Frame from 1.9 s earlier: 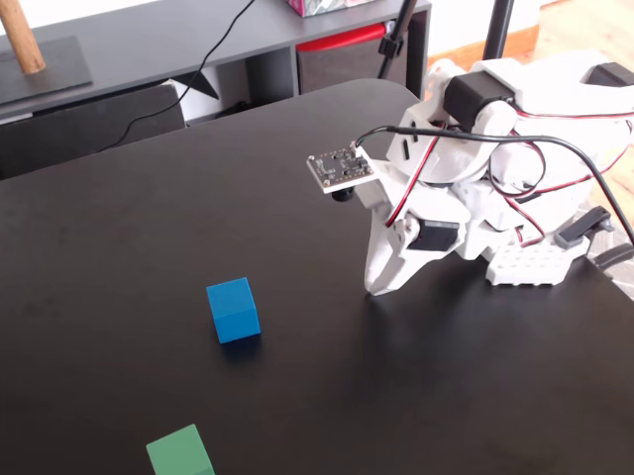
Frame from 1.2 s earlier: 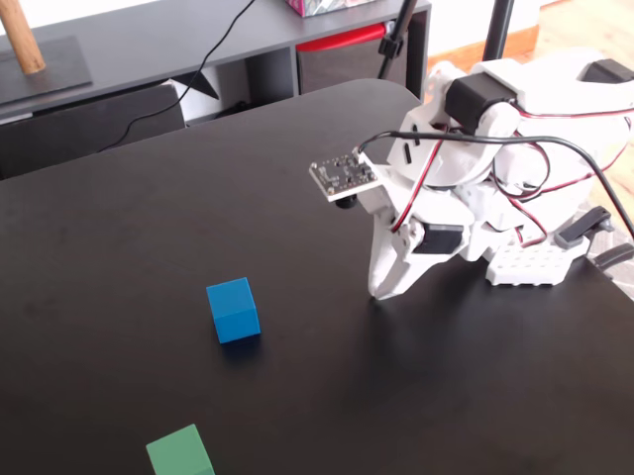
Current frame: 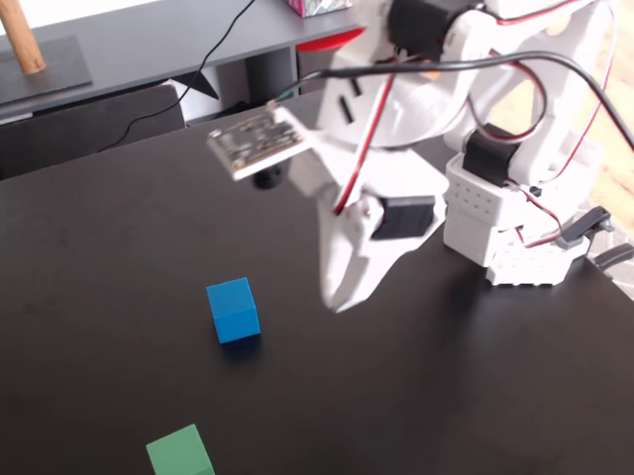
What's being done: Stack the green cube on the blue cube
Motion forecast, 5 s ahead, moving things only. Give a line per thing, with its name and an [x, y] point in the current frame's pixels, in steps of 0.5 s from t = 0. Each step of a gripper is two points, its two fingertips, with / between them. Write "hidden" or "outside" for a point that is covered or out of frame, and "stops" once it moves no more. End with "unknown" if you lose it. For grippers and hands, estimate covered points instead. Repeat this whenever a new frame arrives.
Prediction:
green cube: [181, 461] [181, 461] [181, 461] [181, 461] [181, 461] [178, 455] [187, 442] [204, 383] [184, 271] [194, 232] [233, 256]
gripper: [328, 308]/[328, 308] [237, 383]/[239, 386] [180, 401]/outside [169, 414]/outside [173, 439]/outside [171, 449]/outside [198, 457]/outside [205, 390]/[215, 416] [168, 253]/[174, 274] [185, 242]/[187, 262] [240, 270]/[242, 290]

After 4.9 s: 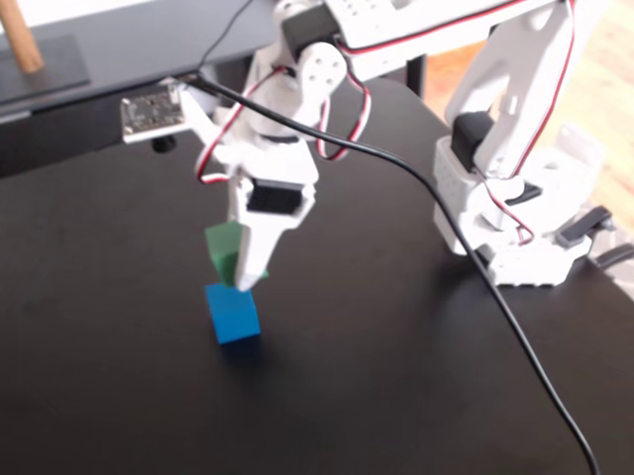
green cube: [235, 253] [224, 269] [221, 282] [217, 296] [215, 304] stops
blue cube: [234, 311] [234, 311] [233, 323] [233, 335] [233, 341] stops
gripper: [231, 264]/[233, 284] [217, 279]/[219, 299] [211, 284]/[212, 304] [222, 290]/[223, 311] [214, 287]/[219, 338] [209, 280]/[213, 331] [233, 245]/[242, 297] [290, 219]/[293, 225] [343, 262]/[343, 262] [360, 297]/[360, 297] [381, 292]/[381, 292]

